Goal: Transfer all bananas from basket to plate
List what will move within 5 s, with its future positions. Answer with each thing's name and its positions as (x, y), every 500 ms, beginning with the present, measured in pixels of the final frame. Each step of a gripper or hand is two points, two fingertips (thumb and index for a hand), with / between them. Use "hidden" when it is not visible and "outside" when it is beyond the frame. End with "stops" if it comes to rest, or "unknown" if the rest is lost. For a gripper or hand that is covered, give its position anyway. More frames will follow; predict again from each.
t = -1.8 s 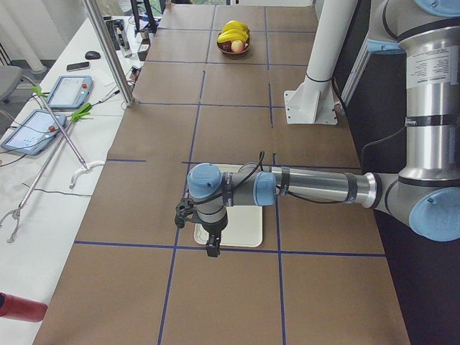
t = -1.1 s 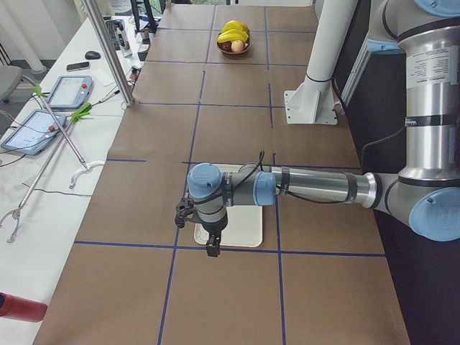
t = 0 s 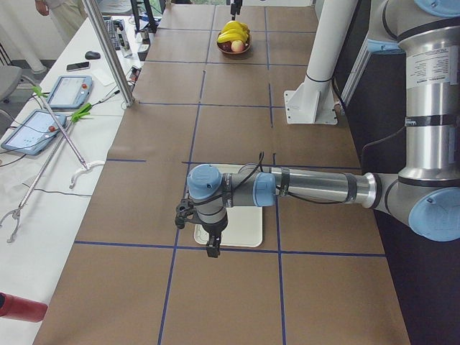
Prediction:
bright yellow banana: (233, 26) (233, 26) (233, 26) (227, 22) (221, 19) (217, 25) (216, 36) hidden hidden hidden (229, 76)
robot's left gripper: (217, 253)/(222, 228) (217, 253)/(222, 228) (217, 254)/(223, 228) (217, 252)/(222, 227) (209, 240)/(216, 216) (191, 214)/(202, 192) (193, 178)/(198, 156) (205, 135)/(204, 115) (215, 97)/(208, 79) (219, 79)/(209, 63) (227, 82)/(217, 67)
robot's right gripper: (234, 19)/(238, 13) (235, 26)/(238, 20) (236, 28)/(238, 24) (234, 23)/(236, 21) (227, 16)/(228, 14) (223, 25)/(223, 23) (225, 36)/(224, 36) (228, 53)/(227, 53) (237, 67)/(236, 68) (242, 73)/(241, 74) (242, 73)/(241, 74)

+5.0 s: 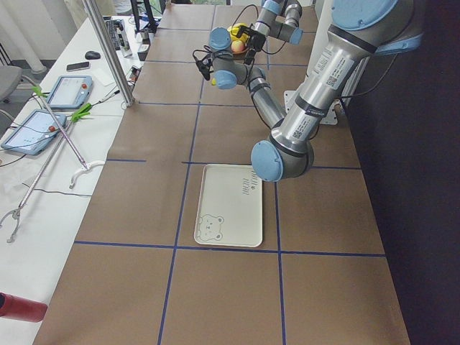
bright yellow banana: (229, 76) (229, 76) (228, 80) (226, 85) (222, 111) (220, 155) (220, 204) (220, 224) stops
robot's left gripper: (227, 82)/(217, 67) (230, 81)/(220, 68) (228, 77)/(223, 72) (226, 83)/(222, 77) (218, 121)/(214, 115) (214, 171)/(210, 165) (215, 216)/(211, 209) (216, 233)/(210, 223) (211, 223)/(201, 203) (205, 201)/(198, 180) (206, 198)/(199, 177)
robot's right gripper: (242, 73)/(241, 74) (242, 73)/(241, 74) (243, 72)/(241, 74) (244, 68)/(241, 71) (231, 66)/(231, 65) (225, 62)/(226, 57) (224, 61)/(224, 55) (224, 61)/(224, 55) (226, 59)/(227, 53) (238, 48)/(236, 40) (243, 30)/(239, 22)

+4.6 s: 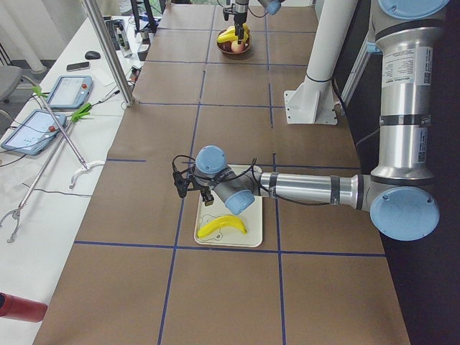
speckled yellow banana: (235, 30) (235, 30) (235, 30) (235, 30) (235, 30) (234, 28) (232, 26) (225, 29) (217, 31) (211, 35) (216, 54)
robot's left gripper: (205, 200)/(198, 179) (206, 198)/(199, 177) (206, 198)/(200, 177) (207, 198)/(200, 178) (207, 199)/(200, 178) (207, 199)/(201, 178) (207, 199)/(201, 178) (208, 194)/(203, 173) (203, 168)/(200, 147) (207, 129)/(202, 110) (213, 102)/(204, 86)
robot's right gripper: (239, 44)/(237, 37) (244, 28)/(239, 20) (244, 25)/(239, 19) (243, 26)/(239, 21) (243, 28)/(239, 23) (242, 29)/(240, 26) (239, 23)/(237, 21) (228, 15)/(227, 13) (221, 25)/(219, 24) (221, 40)/(220, 39) (222, 54)/(221, 54)

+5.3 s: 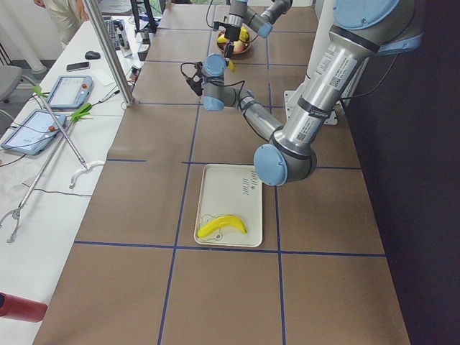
speckled yellow banana: (219, 65) (222, 69) (225, 73) (224, 82) (220, 95) (216, 109) (215, 136) (218, 181) (221, 208) (222, 214) (222, 212)
human hand on the left: (43, 4)/(44, 7) (45, 3)/(44, 6) (46, 2)/(45, 5) (47, 1)/(46, 5) (48, 1)/(46, 4) (48, 1)/(47, 4) (48, 1)/(47, 4) (47, 2)/(46, 6) (38, 3)/(37, 7) (25, 5)/(23, 10) (17, 7)/(16, 12)
human hand on the right: (80, 15)/(84, 20) (80, 15)/(84, 20) (80, 15)/(85, 20) (80, 14)/(84, 20) (79, 14)/(83, 19) (78, 13)/(82, 19) (77, 13)/(81, 19) (76, 13)/(80, 18) (68, 11)/(72, 16) (56, 9)/(60, 15) (53, 11)/(57, 17)
robot's left gripper: (212, 89)/(200, 74) (220, 82)/(208, 68) (221, 80)/(210, 67) (215, 77)/(211, 73) (213, 79)/(209, 75) (210, 99)/(206, 94) (203, 144)/(199, 139) (214, 193)/(210, 187) (216, 217)/(211, 207) (212, 212)/(204, 192) (207, 191)/(200, 170)
robot's right gripper: (225, 65)/(224, 65) (229, 73)/(228, 73) (232, 75)/(231, 75) (233, 75)/(232, 75) (234, 70)/(231, 70) (227, 63)/(226, 61) (222, 56)/(222, 51) (222, 47)/(220, 39) (223, 45)/(221, 37) (226, 38)/(223, 30) (237, 26)/(232, 18)

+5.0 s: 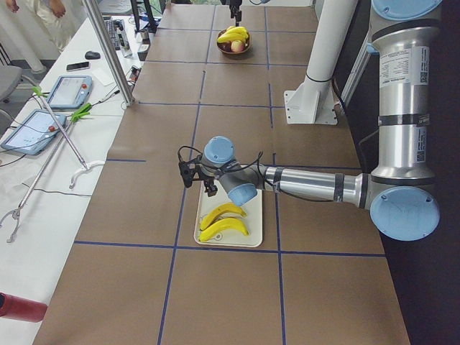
curved yellow banana: (234, 33) (234, 33) (234, 33) (234, 33) (234, 33) (231, 28) (226, 24) (216, 28) (214, 37) (219, 53) (223, 66)
human hand on the right: (52, 11)/(57, 17) (37, 20)/(42, 25) (29, 27)/(33, 32) (33, 30)/(37, 36) (37, 34)/(42, 40) (32, 34)/(37, 40) (26, 34)/(32, 39) (32, 36)/(37, 42) (36, 37)/(41, 42) (37, 35)/(42, 41) (40, 33)/(45, 39)
robot's left gripper: (207, 191)/(200, 170) (207, 189)/(201, 168) (207, 188)/(201, 167) (207, 188)/(201, 167) (207, 187)/(201, 167) (207, 187)/(201, 167) (207, 185)/(201, 164) (204, 158)/(198, 139) (206, 122)/(196, 105) (209, 101)/(197, 87) (216, 87)/(203, 75)
robot's right gripper: (237, 26)/(232, 18) (240, 24)/(239, 17) (240, 28)/(241, 21) (241, 31)/(242, 25) (242, 33)/(242, 28) (241, 32)/(241, 28) (234, 22)/(235, 19) (223, 24)/(222, 21) (220, 42)/(219, 40) (226, 59)/(225, 55) (228, 73)/(227, 68)

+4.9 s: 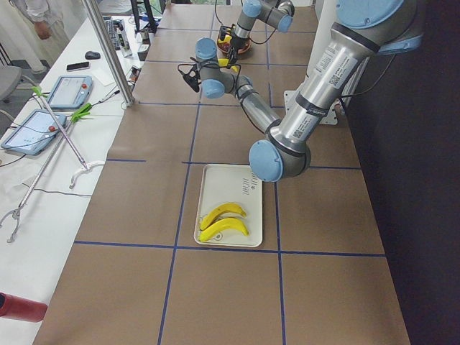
curved yellow banana: (224, 65) (221, 71) (218, 78) (219, 79) (220, 80) (217, 88) (213, 103) (213, 128) (215, 159) (217, 189) (218, 203)
human hand on the left: (13, 3)/(13, 6) (10, 8)/(9, 13) (6, 14)/(6, 19) (5, 12)/(4, 17) (4, 10)/(3, 15) outside outside outside outside (22, 40)/(23, 46) outside
human hand on the right: (38, 34)/(42, 40) (47, 31)/(52, 37) (56, 28)/(61, 34) (46, 25)/(52, 31) (37, 23)/(42, 29) (39, 18)/(44, 24) (39, 17)/(45, 23) (44, 19)/(49, 25) (53, 21)/(58, 27) (62, 23)/(66, 29) (61, 25)/(66, 31)
robot's left gripper: (214, 91)/(201, 78) (222, 82)/(209, 71) (224, 84)/(212, 74) (220, 81)/(215, 77) (218, 80)/(213, 76) (216, 89)/(210, 85) (211, 114)/(206, 109) (219, 149)/(215, 143) (219, 182)/(215, 175) (216, 205)/(211, 193) (219, 196)/(212, 178)
robot's right gripper: (228, 69)/(227, 64) (229, 79)/(229, 75) (229, 80)/(229, 75) (230, 79)/(230, 75) (233, 78)/(232, 68) (235, 68)/(234, 58) (231, 52)/(229, 43) (226, 39)/(222, 30) (226, 30)/(222, 21) stops

